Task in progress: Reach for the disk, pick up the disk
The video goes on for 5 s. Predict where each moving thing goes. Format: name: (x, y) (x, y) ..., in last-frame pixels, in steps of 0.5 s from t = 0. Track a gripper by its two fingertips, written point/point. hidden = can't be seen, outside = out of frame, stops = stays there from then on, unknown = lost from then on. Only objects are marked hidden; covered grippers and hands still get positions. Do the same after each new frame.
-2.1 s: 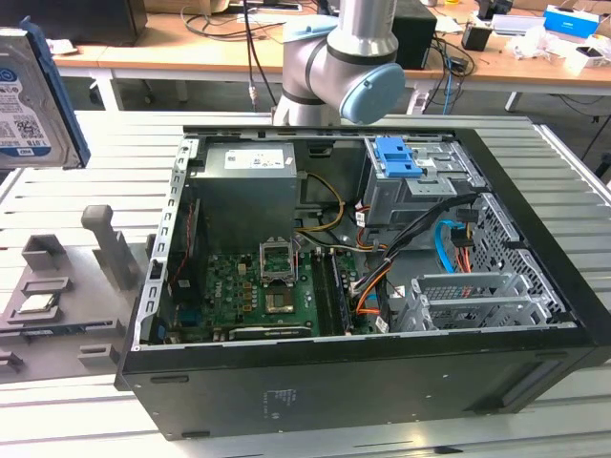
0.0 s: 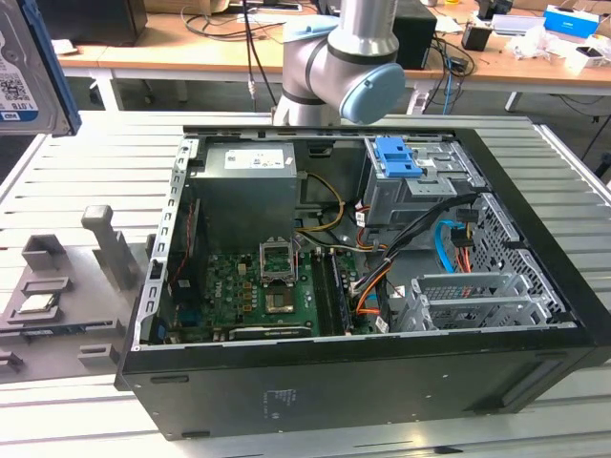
hard disk in blue caddy: (1, 66) (25, 66) (50, 66) (74, 66) (98, 66) (128, 66) (160, 66) (191, 66) (216, 66) (238, 67) (259, 68)
black two-finger gripper: outside outside outside outside (59, 36)/(69, 27) (87, 37)/(95, 27) (122, 38)/(129, 28) (157, 40)/(162, 29) (185, 41)/(189, 31) (208, 43)/(212, 32) (232, 45)/(235, 34)

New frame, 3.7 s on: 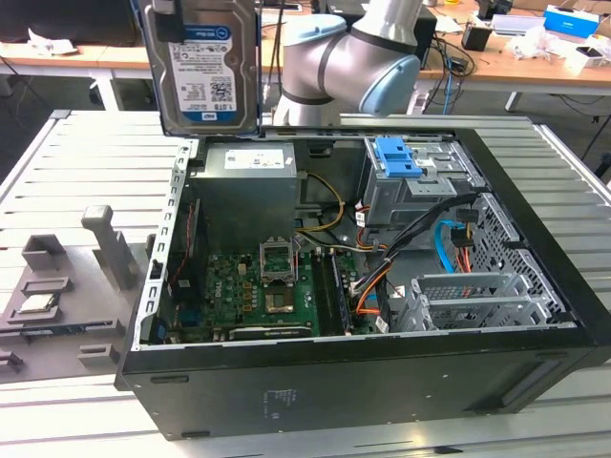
hard disk in blue caddy: (203, 66) (225, 67) (246, 68) (268, 69) (289, 70) (303, 77) (317, 83) (331, 90) (341, 97) (346, 104) (350, 110)
black two-finger gripper: (171, 40)/(176, 30) (194, 42)/(198, 31) (218, 44)/(221, 33) (241, 46)/(244, 35) (264, 48)/(266, 36) (279, 56)/(280, 44) (294, 64)/(294, 52) (309, 72)/(309, 59) (320, 80)/(319, 67) (325, 87)/(324, 73) (328, 94)/(327, 80)

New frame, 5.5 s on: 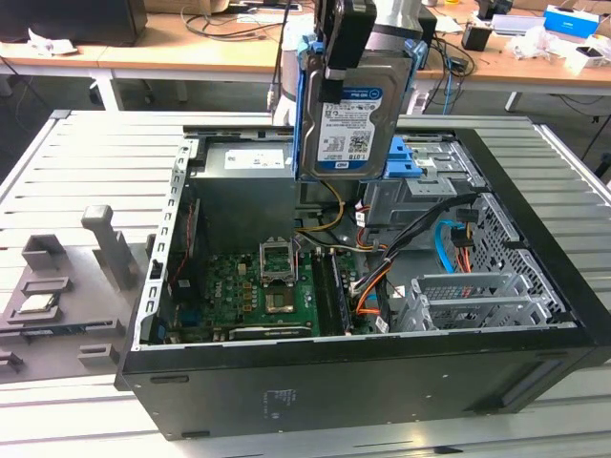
hard disk in blue caddy: (352, 116) (354, 123) (357, 132) (361, 142) (366, 157) (371, 172) (376, 187) (382, 199) (389, 209) (395, 220) (416, 220)
black two-finger gripper: (330, 101)/(329, 86) (332, 109)/(331, 93) (334, 118)/(332, 102) (336, 128)/(334, 112) (340, 144)/(338, 127) (344, 159)/(341, 141) (348, 175)/(345, 156) (353, 189)/(350, 169) (359, 201)/(356, 181) (365, 214)/(362, 192) (389, 214)/(384, 193)

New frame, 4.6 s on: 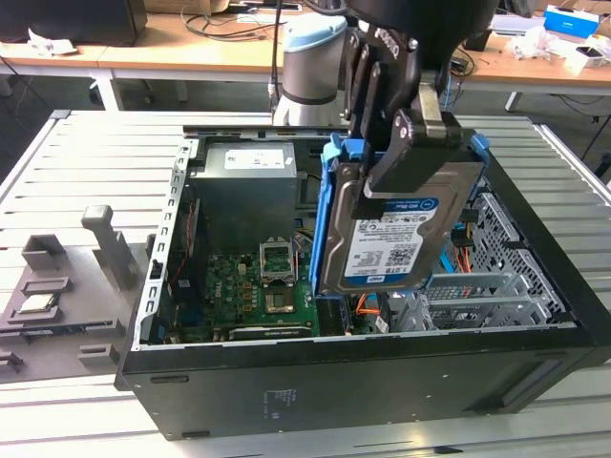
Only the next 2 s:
hard disk in blue caddy: (396, 222) (421, 220) (446, 218) (477, 217) (508, 216)
black two-finger gripper: (367, 217)/(363, 195) (395, 214)/(389, 192) (423, 211)/(415, 190) (459, 211)/(449, 190) (495, 211)/(483, 190)

